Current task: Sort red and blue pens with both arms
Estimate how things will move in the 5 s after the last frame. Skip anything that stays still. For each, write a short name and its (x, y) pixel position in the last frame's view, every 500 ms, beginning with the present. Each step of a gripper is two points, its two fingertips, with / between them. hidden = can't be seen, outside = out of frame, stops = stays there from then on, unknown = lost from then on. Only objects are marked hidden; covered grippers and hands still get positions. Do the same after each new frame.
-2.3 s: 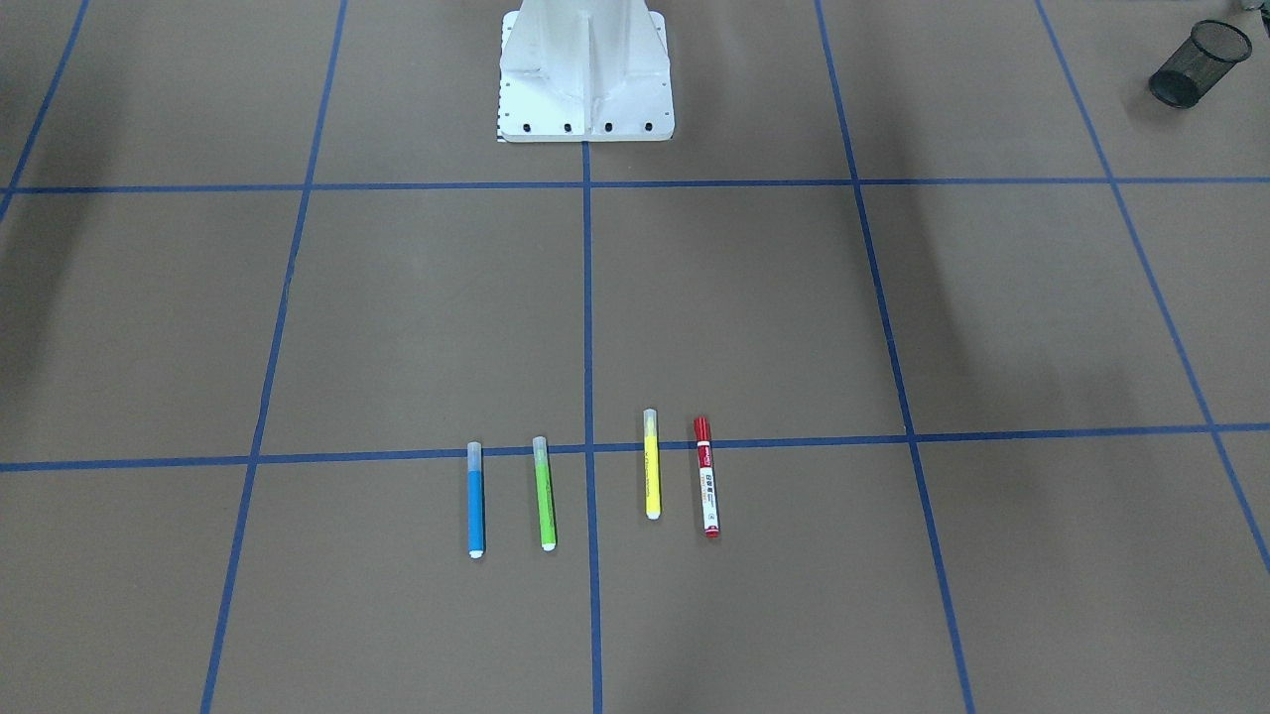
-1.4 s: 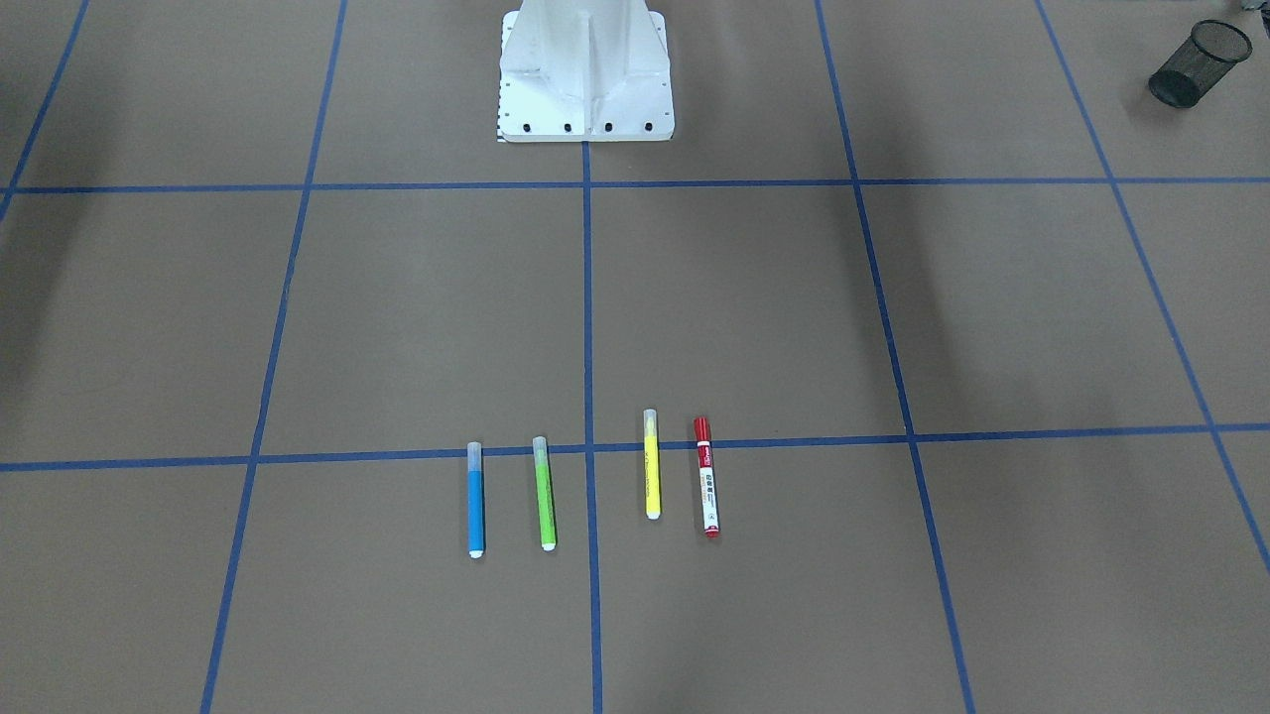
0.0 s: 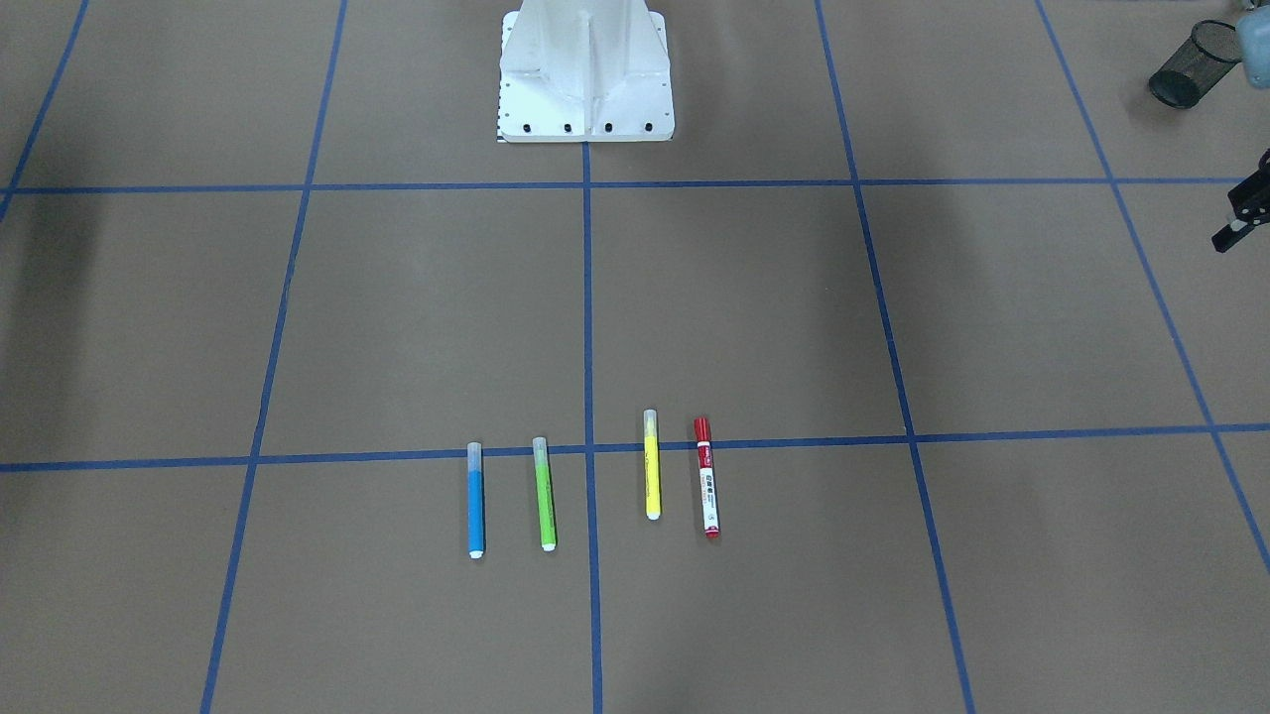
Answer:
robot's left gripper: outside/(1212, 251) (1114, 315)/(1045, 289) (949, 346)/(883, 327) (831, 380)/(763, 370) (743, 420)/(670, 421) (733, 425)/(665, 432) (716, 422)/(675, 426) (710, 420)/(680, 423) (711, 420)/(683, 423) stops
robot's right gripper: outside outside (67, 351)/outside (171, 365)/(87, 379) (188, 365)/(105, 378) stops

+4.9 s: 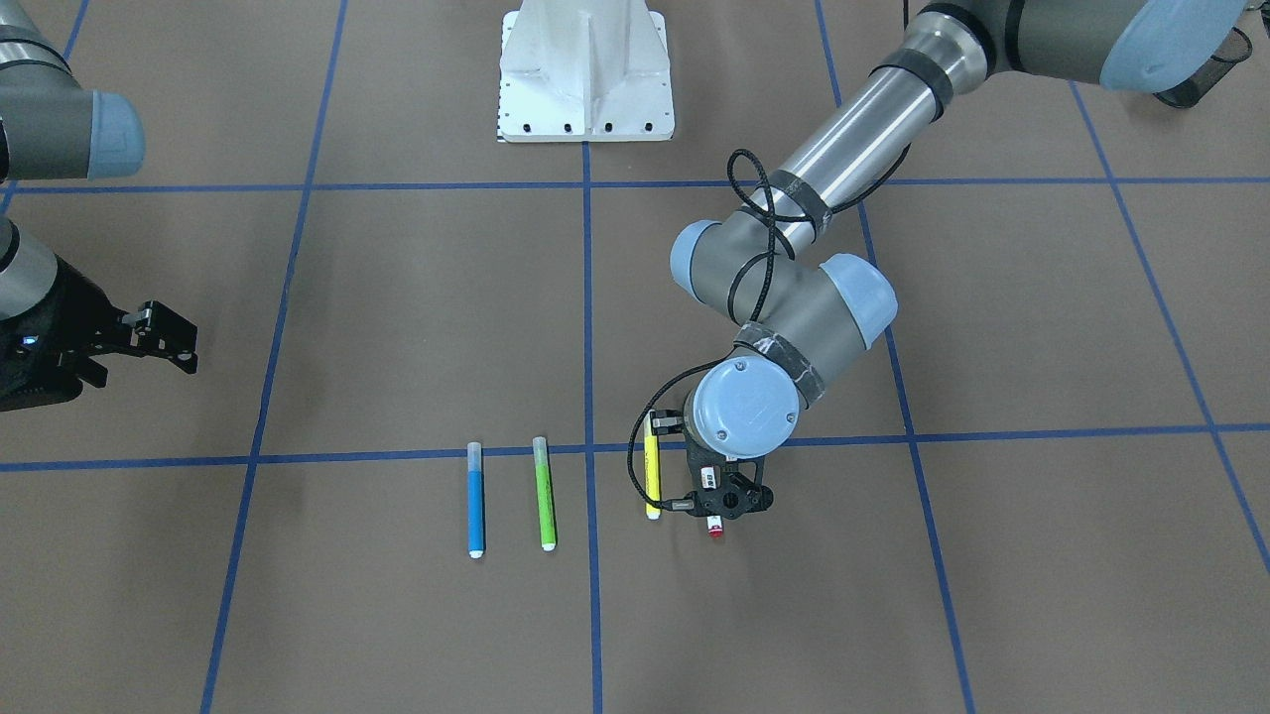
red and white marker pen: (710, 478) (711, 469) (714, 458) (763, 404) (780, 385) stops
robot's left gripper: (706, 421)/(690, 422) (703, 415)/(691, 416) (716, 390)/(703, 391) (775, 320)/(763, 319) (858, 251)/(857, 251) (864, 277)/(845, 274) (828, 325)/(765, 315) (794, 341)/(750, 336) (792, 348)/(757, 344) (784, 342)/(750, 338) (783, 342)/(751, 338)

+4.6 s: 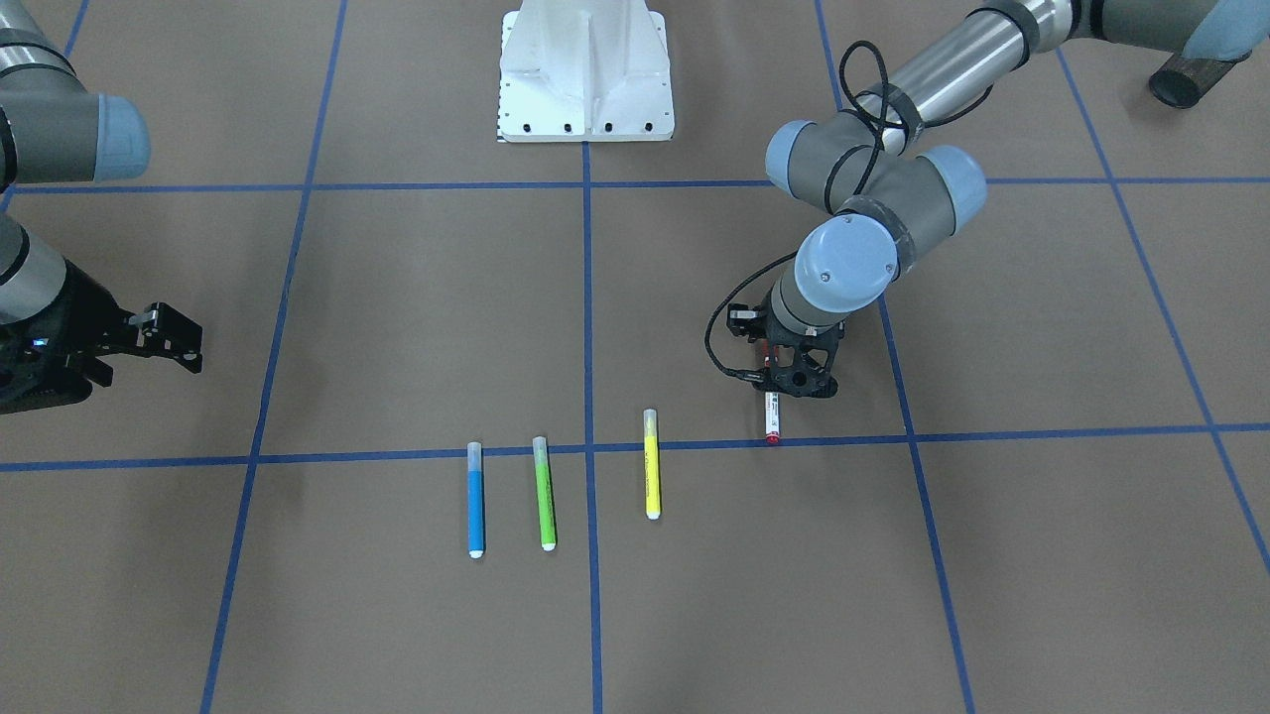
red and white marker pen: (772, 389) (771, 389) (771, 389) (770, 389) (798, 360) (829, 328) (913, 267) (1026, 189) (1139, 112) (1212, 54) (1254, 12)
robot's left gripper: (783, 341)/(750, 337) (782, 342)/(751, 338) (780, 343)/(754, 340) (775, 342)/(758, 340) (776, 341)/(763, 339) (818, 302)/(805, 300) (919, 215)/(904, 211) (1037, 143)/(1022, 139) (1178, 58)/(1164, 54) outside outside

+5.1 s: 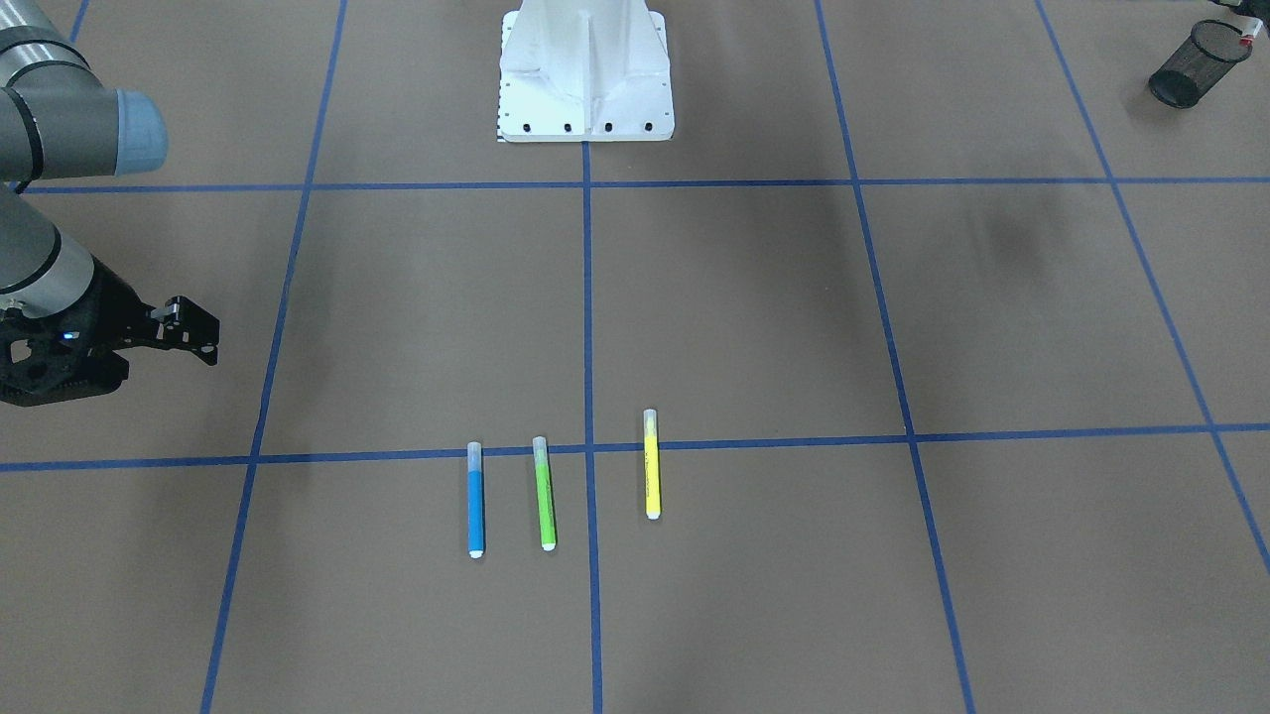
red and white marker pen: (1260, 6) (1259, 7) (1258, 8) (1250, 14) (1232, 29) (1214, 43) stops
robot's left gripper: outside outside outside outside outside outside outside outside outside/(1210, 18) outside/(1241, 78) outside
robot's right gripper: (213, 360)/(131, 373) (220, 355)/(140, 370) (225, 351)/(147, 368) (227, 351)/(149, 368) (228, 351)/(150, 367) (228, 351)/(150, 367) (229, 351)/(151, 367) (231, 350)/(153, 367) (233, 352)/(155, 369) (244, 353)/(166, 372) (318, 360)/(241, 377)

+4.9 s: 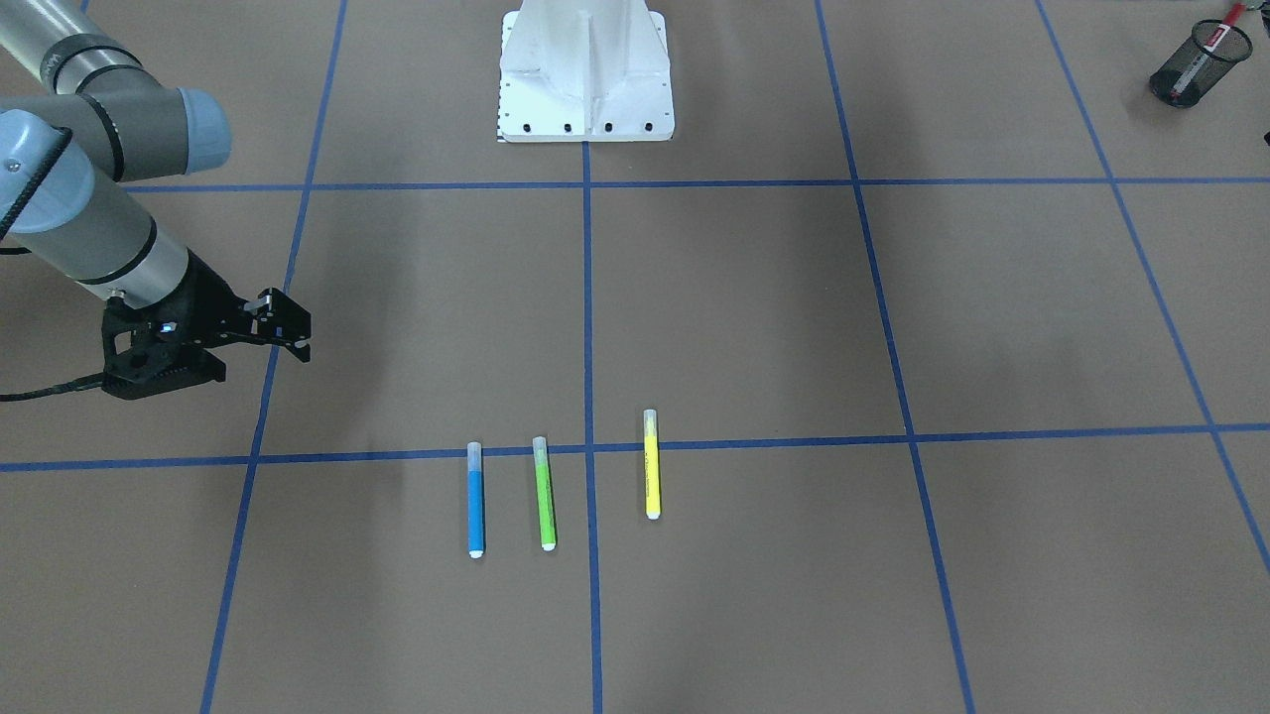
blue pen: (474, 500) (474, 500) (474, 500) (474, 500) (474, 500) (474, 500) (474, 500) (474, 501) (474, 505) (419, 484) (353, 459)
robot's left gripper: outside outside outside stops
robot's right gripper: (302, 358)/(225, 376) (387, 401)/(310, 412) (464, 449)/(387, 443) (498, 463)/(423, 453) (504, 443)/(455, 440) (495, 441)/(454, 441) (486, 443)/(454, 442) (480, 443)/(460, 443) (479, 445)/(467, 445) (463, 436)/(450, 437) (384, 420)/(369, 423)

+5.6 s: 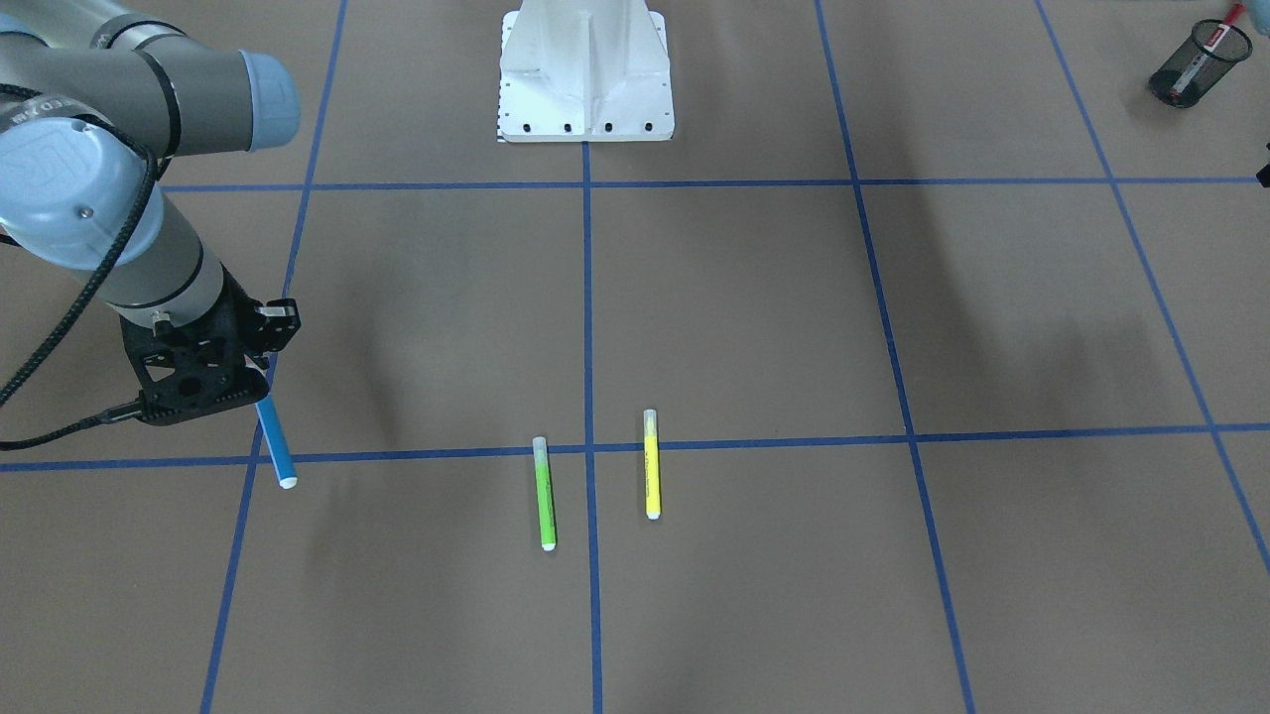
blue pen: (270, 426) (195, 367) (85, 280) (14, 222) hidden hidden hidden hidden hidden hidden hidden
robot's left gripper: outside/(1263, 183) outside/(1253, 165) outside/(1252, 158) outside/(1252, 156) outside/(1251, 153) outside/(1250, 151) outside/(1253, 144) stops
robot's right gripper: (265, 363)/(249, 367) (180, 303)/(164, 308) (59, 220)/(43, 225) outside outside outside outside outside outside outside outside

